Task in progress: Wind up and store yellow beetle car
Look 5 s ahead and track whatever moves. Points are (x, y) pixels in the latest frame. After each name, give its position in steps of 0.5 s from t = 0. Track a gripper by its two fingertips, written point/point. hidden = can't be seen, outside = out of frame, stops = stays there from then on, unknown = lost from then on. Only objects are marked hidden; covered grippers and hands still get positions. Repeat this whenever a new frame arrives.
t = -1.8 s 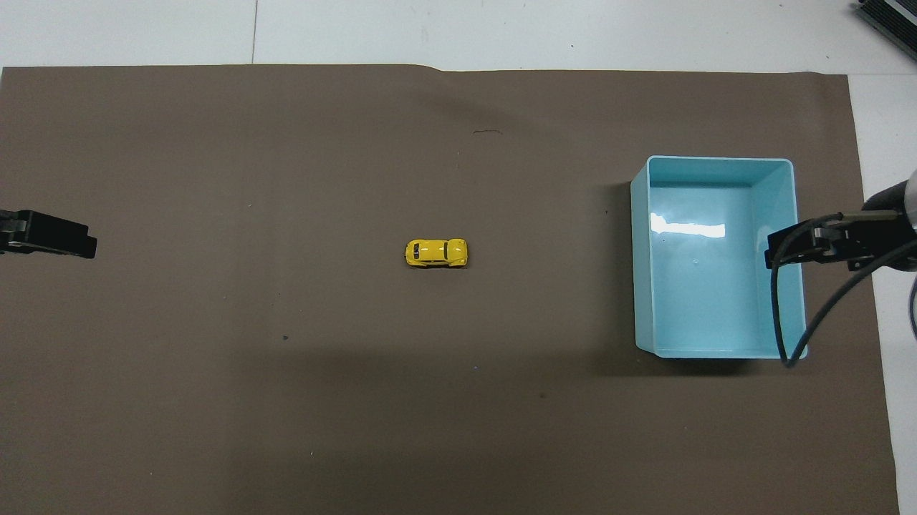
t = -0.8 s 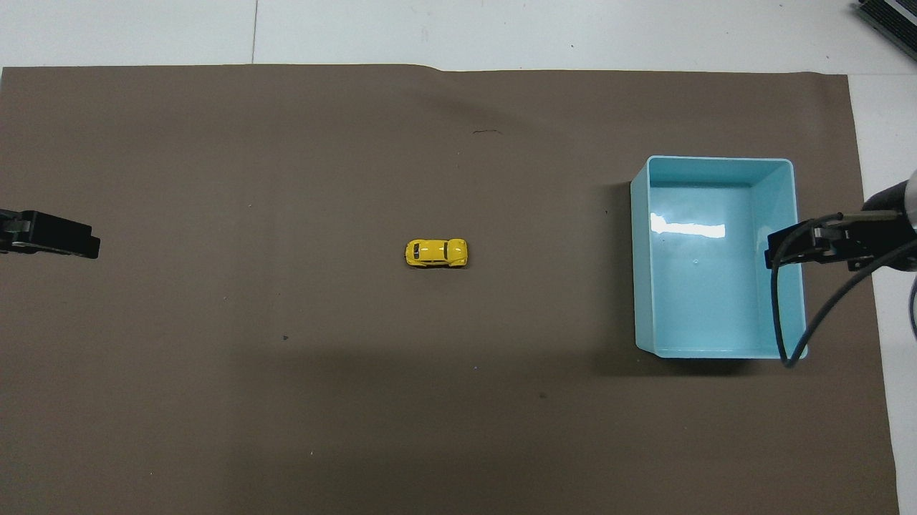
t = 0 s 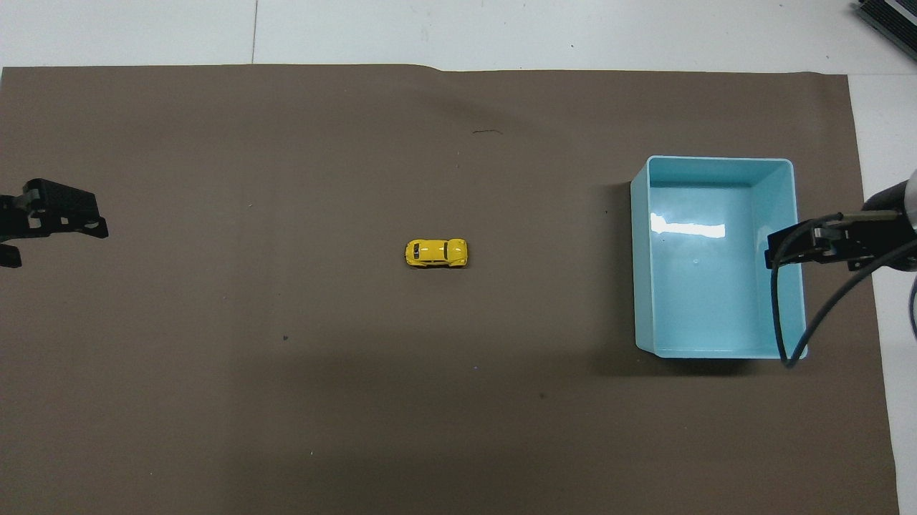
yellow beetle toy car: (437, 253) (437, 253) (437, 253) (437, 253) (437, 253) (437, 253) (437, 253) (437, 253) (425, 252) (401, 250) (361, 247)
robot's left gripper: (97, 224)/(14, 251) (130, 198)/(70, 259) (223, 163)/(204, 234) (333, 183)/(328, 245) (397, 202)/(399, 258) (432, 226)/(437, 275) (433, 226)/(439, 275) (433, 239)/(435, 260) (431, 239)/(432, 260) (395, 235)/(396, 257) (353, 231)/(353, 252)

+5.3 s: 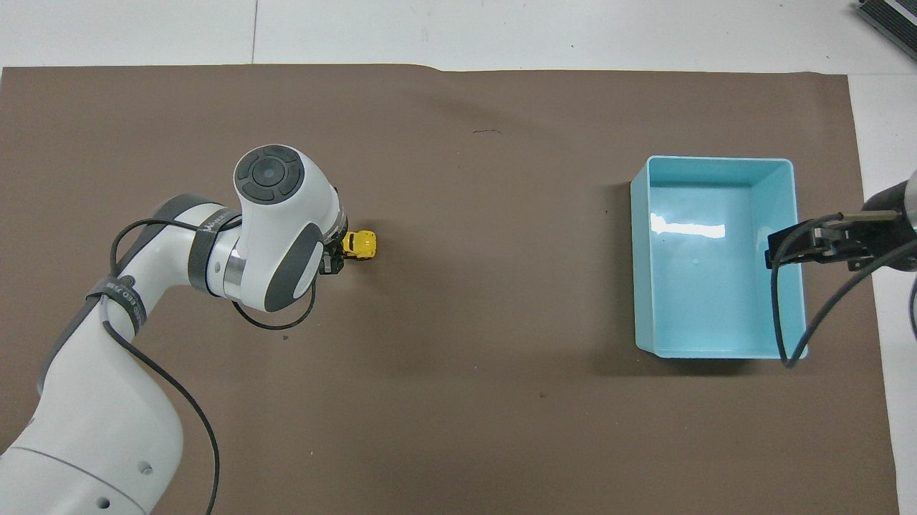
yellow beetle toy car: (345, 245) (352, 246) (484, 246) (593, 241) (602, 243) stops
robot's left gripper: (340, 229)/(340, 250) (325, 207)/(327, 254) (318, 196)/(320, 248) (317, 175)/(317, 229) (301, 138)/(294, 198) (258, 127)/(235, 188) (222, 126)/(178, 178) (165, 123)/(105, 160) (131, 150)/(58, 169) (119, 195)/(37, 197) (114, 217)/(24, 217)
robot's right gripper: (849, 262)/(772, 260) (849, 262)/(772, 260) (849, 262)/(772, 260) (849, 262)/(772, 260) (849, 262)/(772, 260) (849, 263)/(772, 261) (846, 260)/(769, 258) (807, 265)/(733, 257) (748, 272)/(681, 256) (708, 269)/(650, 250) (662, 271)/(612, 244)

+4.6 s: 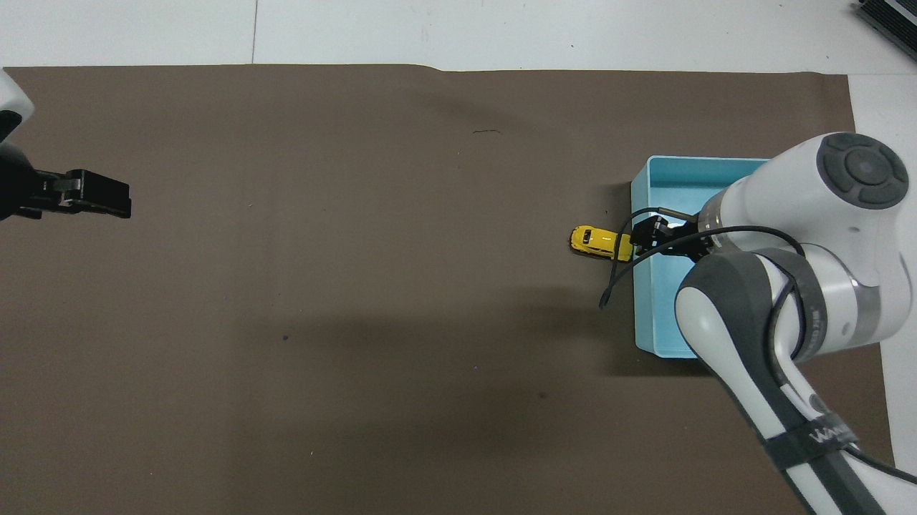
yellow beetle toy car: (602, 243) (602, 243) (602, 243) (602, 243) (602, 243) (601, 241) (597, 236) (592, 230) (589, 226) (599, 228) (632, 235)
robot's left gripper: (122, 203)/(37, 204) (111, 220)/(22, 220) (121, 255)/(32, 255) (116, 252)/(27, 253) (113, 248)/(25, 250) stops
robot's right gripper: (698, 270)/(641, 250) (649, 272)/(603, 240) (607, 272)/(582, 226) (601, 263)/(589, 212) (596, 261)/(591, 212) (604, 255)/(600, 211) (599, 245)/(597, 221) (591, 240)/(589, 219) (587, 236)/(584, 214) (604, 235)/(596, 211) (637, 247)/(622, 226)

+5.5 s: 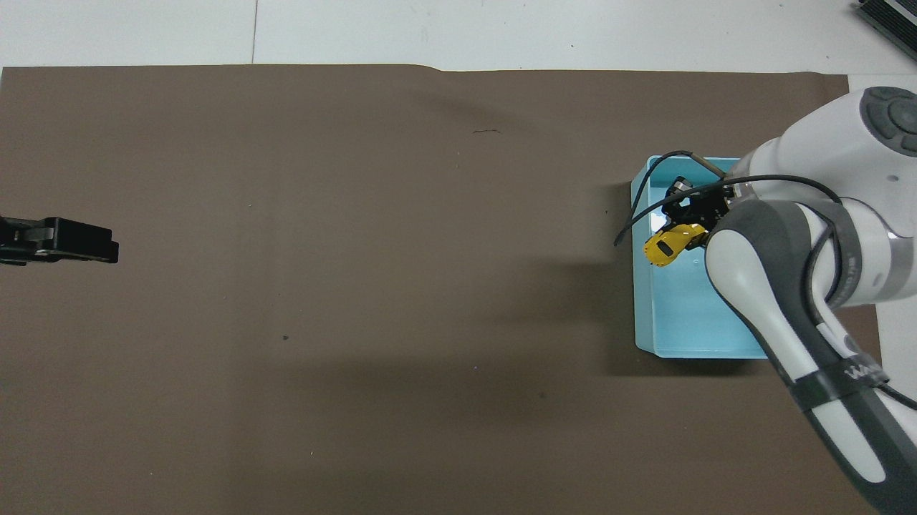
yellow beetle toy car: (676, 242) (715, 259) (721, 271) (716, 277) (707, 282) (701, 285) stops
robot's right gripper: (687, 244)/(667, 228) (731, 261)/(708, 254) (739, 272)/(716, 272) (730, 279)/(707, 280) (721, 281)/(700, 284) (715, 284)/(694, 287) (733, 278)/(684, 285) (750, 255)/(698, 263) (741, 253)/(685, 255) (778, 248)/(714, 248) (812, 262)/(742, 262)

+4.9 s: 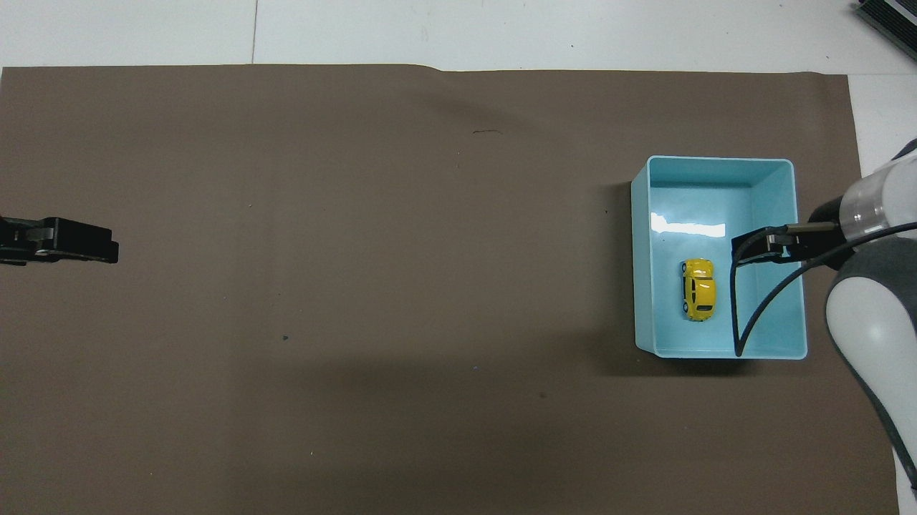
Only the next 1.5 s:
robot's right gripper: (808, 260)/(739, 260) (840, 262)/(764, 259) stops

